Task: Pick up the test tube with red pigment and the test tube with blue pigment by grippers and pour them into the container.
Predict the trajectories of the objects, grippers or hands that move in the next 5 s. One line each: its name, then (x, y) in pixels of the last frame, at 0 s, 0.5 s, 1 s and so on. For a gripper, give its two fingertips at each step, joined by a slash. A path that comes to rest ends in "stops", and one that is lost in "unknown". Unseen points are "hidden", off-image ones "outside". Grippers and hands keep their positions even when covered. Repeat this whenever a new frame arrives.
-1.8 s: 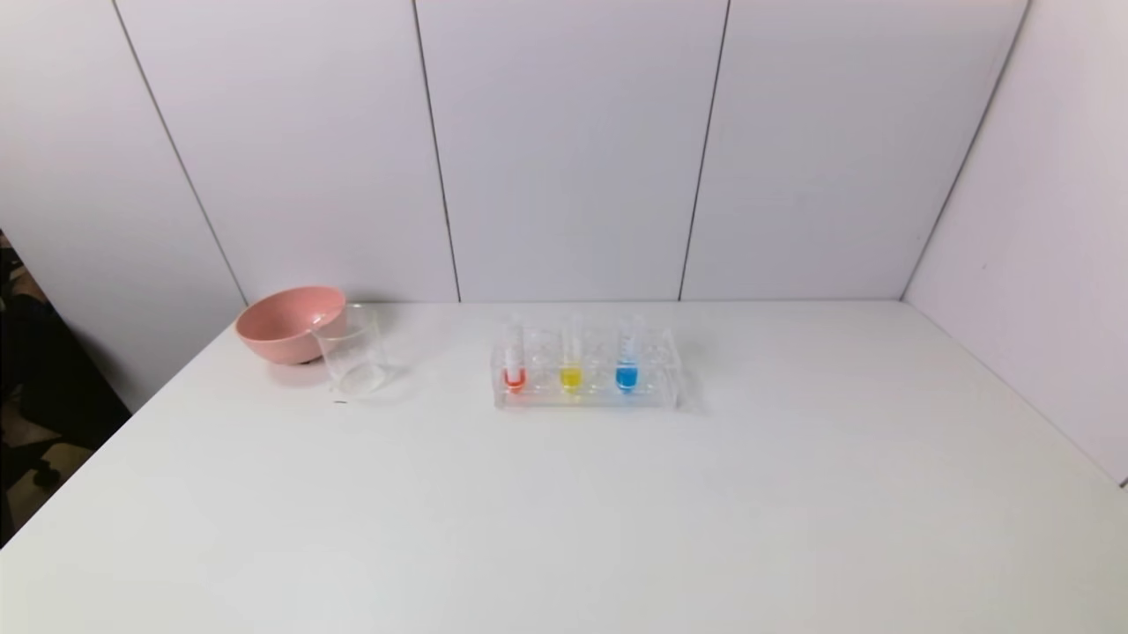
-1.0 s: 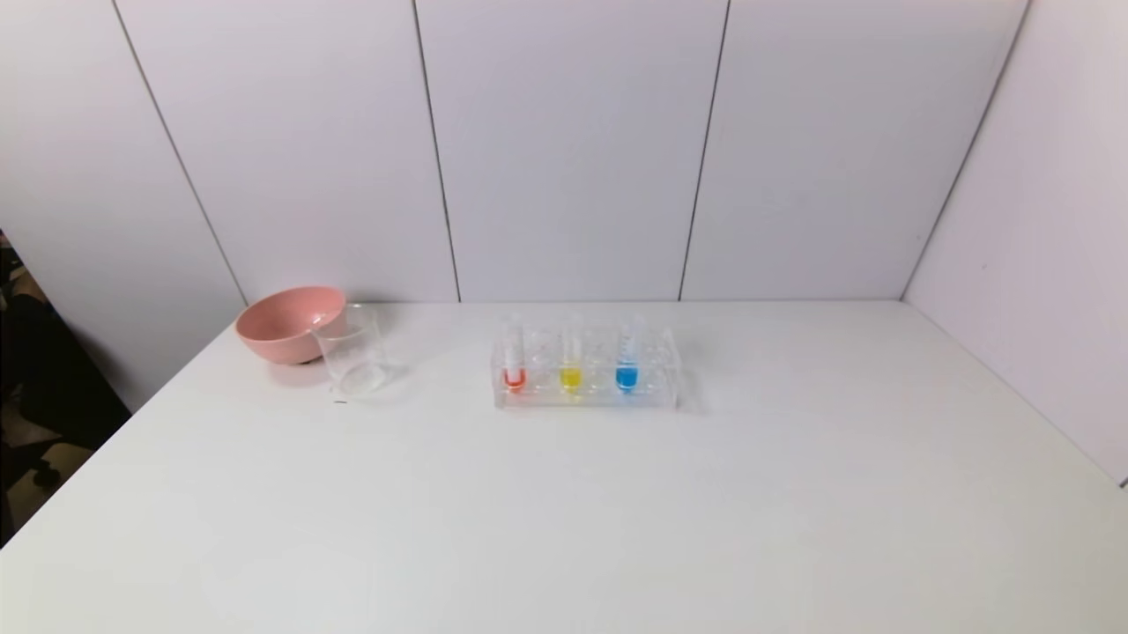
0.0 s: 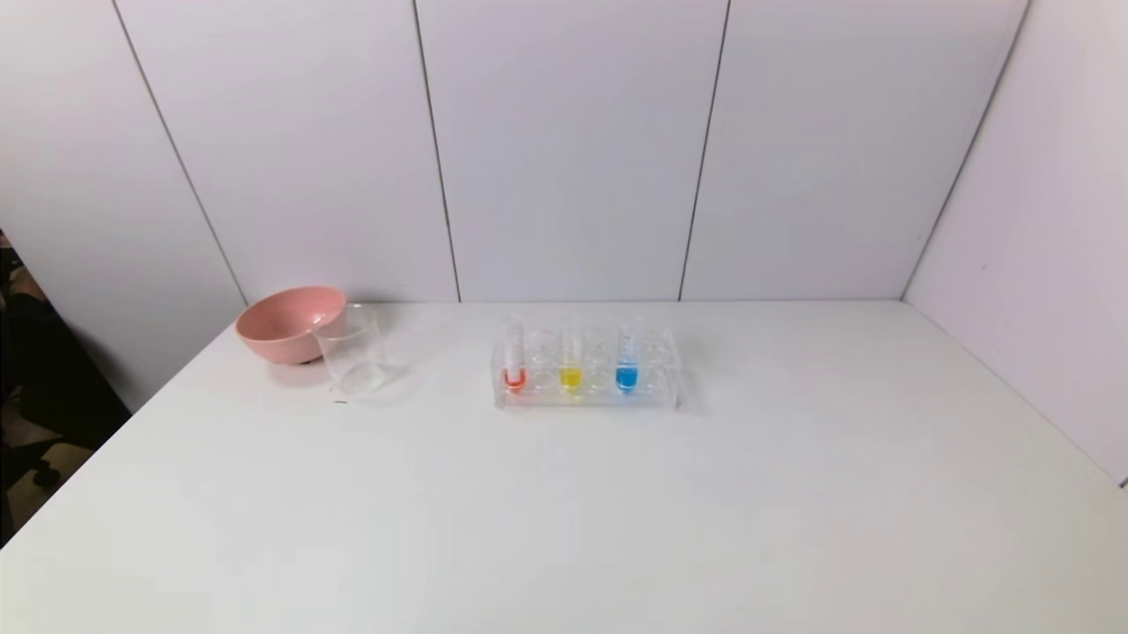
robot's left gripper: outside outside outside/(117, 345) (148, 252)/(244, 260) (236, 253)/(314, 258) (312, 250)/(373, 259) (389, 264)/(419, 292) (432, 274)/(444, 316) (478, 294)/(479, 340) (516, 302)/(518, 346) (524, 308)/(526, 351)

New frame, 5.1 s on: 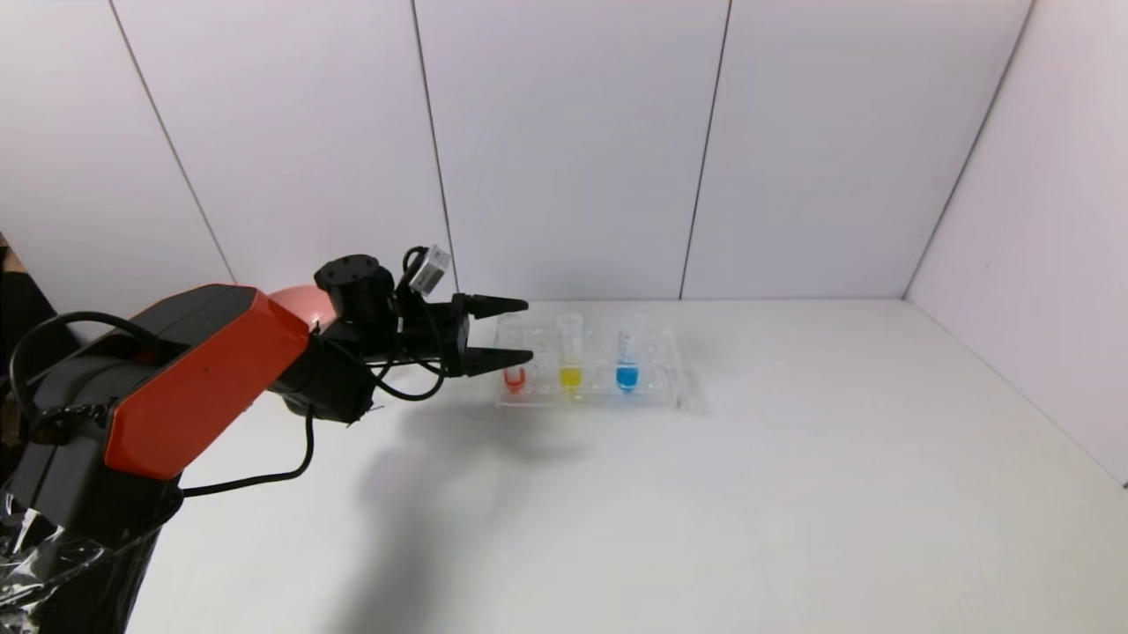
test tube with red pigment: (513, 356) (513, 356) (513, 356) (513, 353) (514, 338) (512, 310) (508, 277) (489, 240) (446, 225) (413, 218) (349, 202)
robot's left gripper: (524, 308)/(526, 351) (526, 313)/(528, 353) (529, 322)/(531, 346) (531, 330)/(532, 339) (537, 313)/(537, 322) (537, 282)/(537, 290) (530, 246)/(530, 254) (510, 204)/(514, 206) (455, 180)/(463, 180) (426, 189)/(438, 191) (364, 169)/(378, 169)

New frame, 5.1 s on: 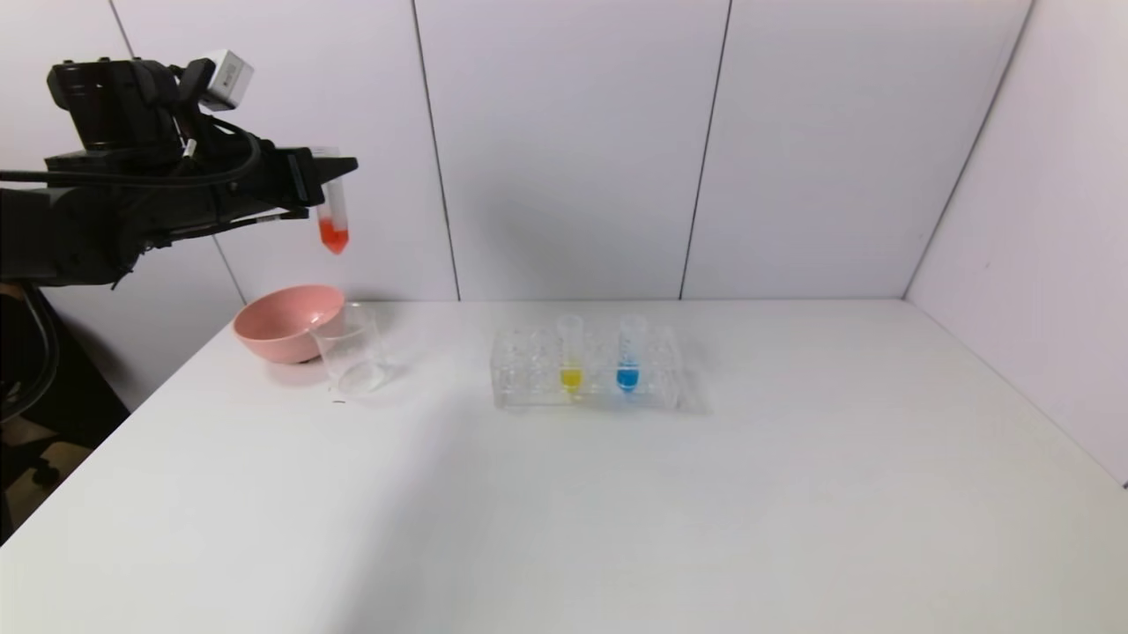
test tube with red pigment: (330, 197) (254, 203) (228, 216) (226, 233) (224, 250) (230, 260) (237, 270) (235, 272) (215, 269) stops
robot's left gripper: (337, 164)/(351, 164) (248, 162)/(264, 161) (225, 178)/(242, 177) (224, 193)/(241, 192) (232, 215)/(249, 217) (240, 223)/(257, 227) (252, 233)/(267, 238) (254, 238)/(268, 244) (243, 239)/(254, 249) (241, 233)/(251, 244) (244, 241)/(253, 253)

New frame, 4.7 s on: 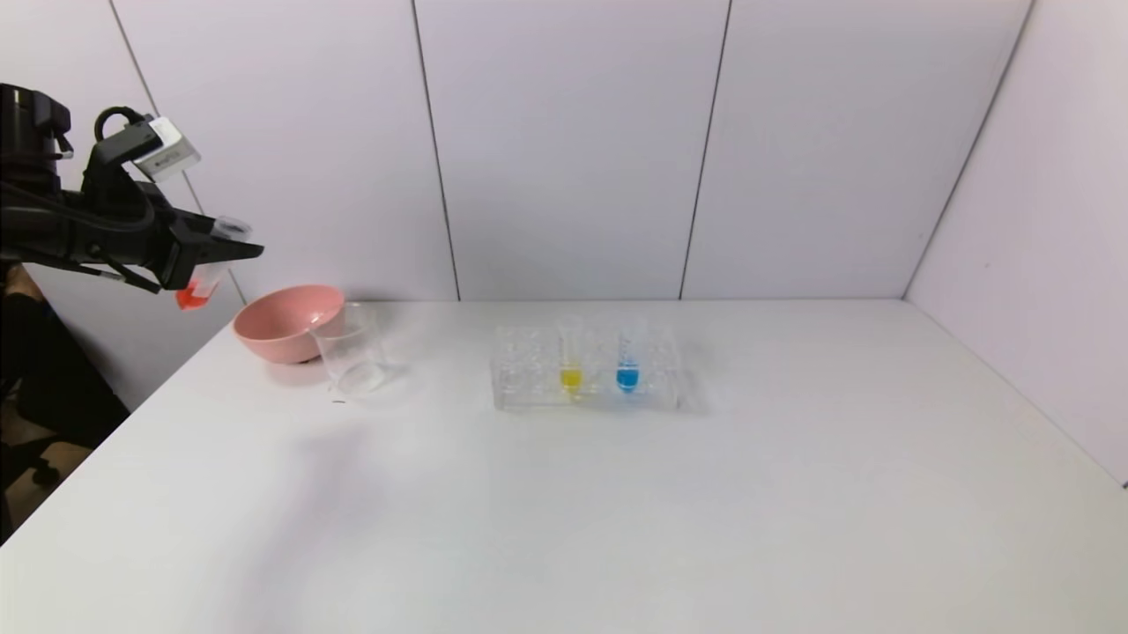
test tube with red pigment: (213, 262) (210, 260) (207, 259) (208, 261) (212, 263) (220, 272) (234, 277) (240, 284) (242, 289) (247, 293) (253, 296)
robot's left gripper: (242, 236)/(252, 247) (242, 236)/(252, 249) (236, 229)/(246, 242) (241, 233)/(249, 246) (245, 236)/(254, 250) (253, 250)/(259, 264) (269, 254)/(274, 269) (276, 267)/(281, 281) (279, 271)/(284, 285) (282, 276)/(287, 290) (286, 283)/(291, 297)

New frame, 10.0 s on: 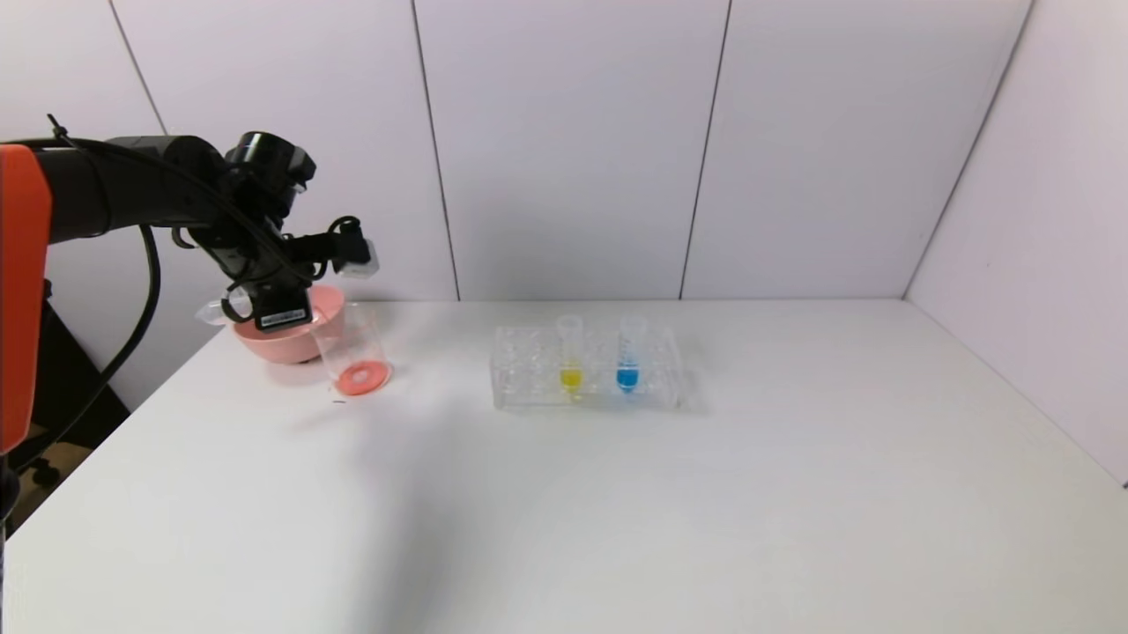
test tube with red pigment: (254, 306) (257, 304) (260, 302) (263, 300) (263, 285) (285, 242) (295, 207) (289, 206) (268, 255) (265, 290) (272, 296)
robot's left gripper: (296, 298)/(299, 314) (299, 296)/(301, 313) (302, 296)/(303, 312) (305, 294)/(305, 311) (304, 277)/(307, 294) (308, 210)/(324, 222) (307, 156)/(326, 157) (293, 166)/(311, 163) (266, 226)/(284, 223) (262, 260)/(278, 257) (270, 261)/(286, 259)

